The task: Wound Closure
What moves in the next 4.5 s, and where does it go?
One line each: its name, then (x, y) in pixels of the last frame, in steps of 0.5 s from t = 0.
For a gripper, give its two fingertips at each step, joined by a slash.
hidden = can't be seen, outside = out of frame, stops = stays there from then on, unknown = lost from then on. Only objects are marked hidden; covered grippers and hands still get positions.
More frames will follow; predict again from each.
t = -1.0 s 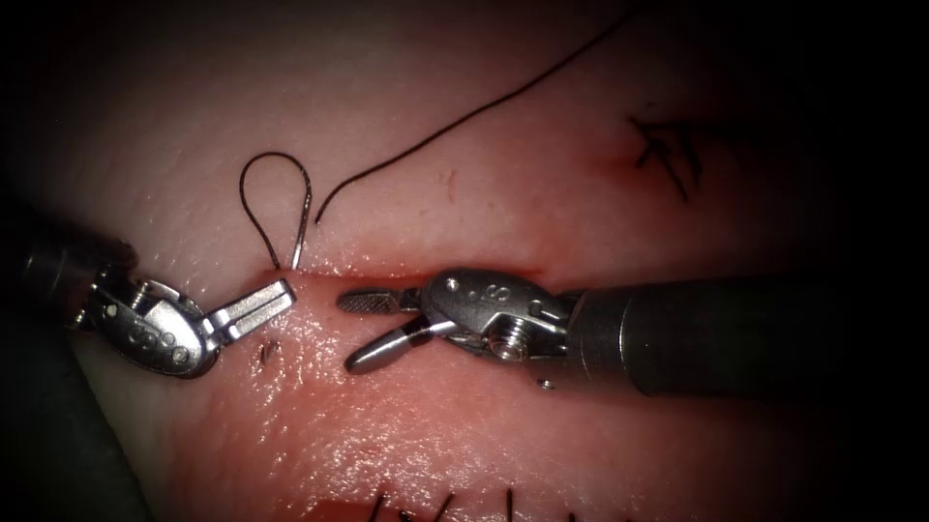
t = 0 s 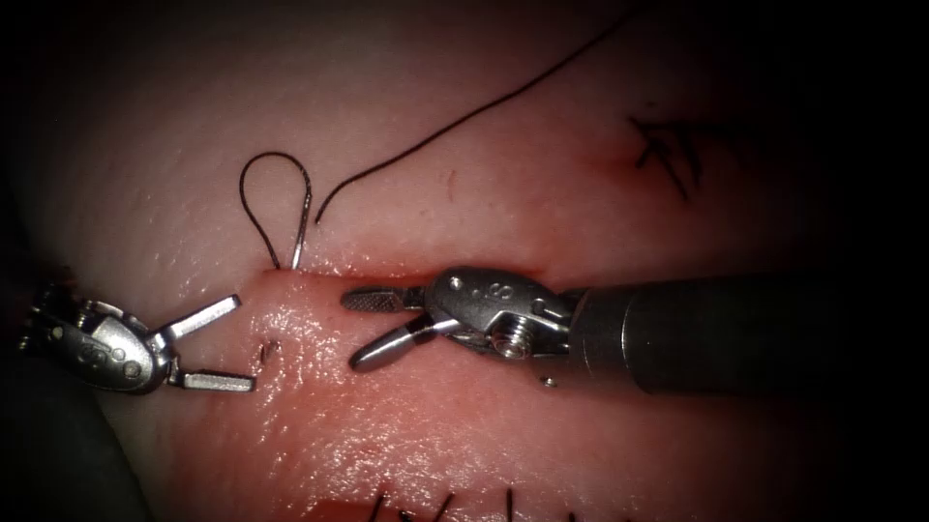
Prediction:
curved metal suture needle: (286, 287) (290, 291) (295, 294) (262, 310) (238, 323) (212, 318) (167, 241) (119, 130) hidden (91, 186)
black suture thread: (389, 157) (391, 159) (392, 161) (391, 163) (398, 168) (405, 173) (388, 166) (356, 148) (353, 149) (363, 159)
left gripper: (238, 300) (275, 321) (312, 342) (285, 326) (263, 322) (242, 323) (193, 262) (120, 156) (74, 110) (92, 176)
right gripper: (343, 300)/(351, 365) (343, 303)/(353, 368) (343, 306)/(354, 371) (338, 310)/(349, 376) (338, 315)/(349, 380) (338, 319)/(349, 382) (336, 319)/(346, 382) (334, 318)/(344, 382) (332, 319)/(342, 382) (323, 309)/(332, 376)

